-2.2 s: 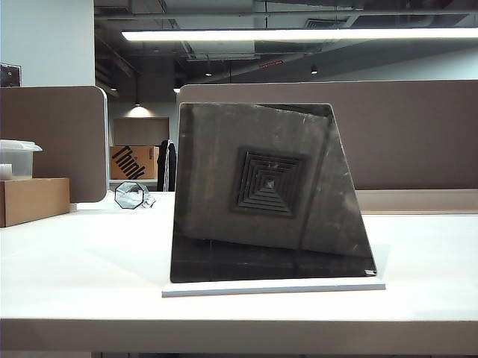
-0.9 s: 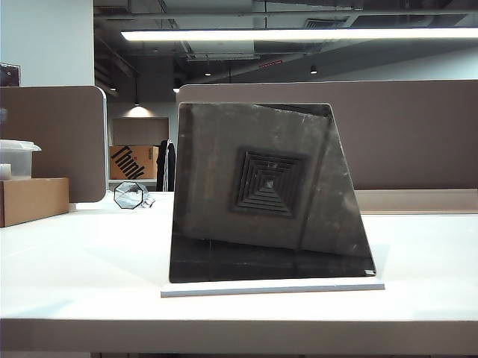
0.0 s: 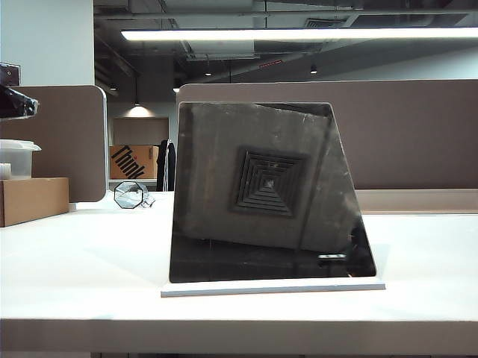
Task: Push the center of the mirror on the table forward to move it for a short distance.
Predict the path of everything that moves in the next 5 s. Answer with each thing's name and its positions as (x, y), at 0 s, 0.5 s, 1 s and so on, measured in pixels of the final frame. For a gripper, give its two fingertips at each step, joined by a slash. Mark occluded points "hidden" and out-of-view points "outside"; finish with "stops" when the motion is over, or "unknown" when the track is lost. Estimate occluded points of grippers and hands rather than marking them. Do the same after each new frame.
square mirror on a white stand: (269, 200) (269, 200) (269, 200) (269, 200) (269, 200) (266, 199) (252, 194) (255, 189) (263, 184) (270, 181) (275, 179)
robot's right gripper: outside (385, 66)/(385, 66) (278, 132)/(278, 132) (264, 154)/(264, 154) (261, 173)/(261, 173) (260, 177)/(260, 177) (243, 176)/(243, 176) (248, 191)/(248, 191) (263, 190)/(263, 190) (275, 189)/(275, 189) (282, 184)/(282, 184)

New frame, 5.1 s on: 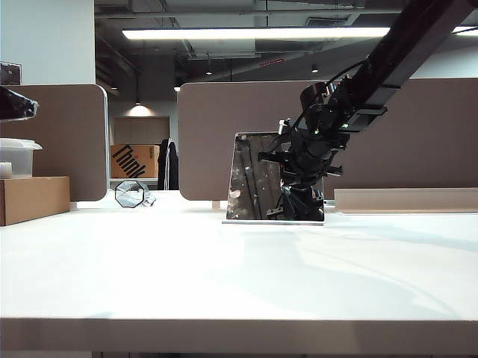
robot's left gripper: (33, 109)/(33, 109) (33, 109)/(33, 109) (33, 109)/(33, 109) (33, 109)/(33, 109) (10, 116)/(10, 116) outside outside stops
robot's right gripper: (283, 184)/(283, 184) (284, 178)/(284, 178) (262, 113)/(262, 113) outside outside outside outside outside outside outside outside

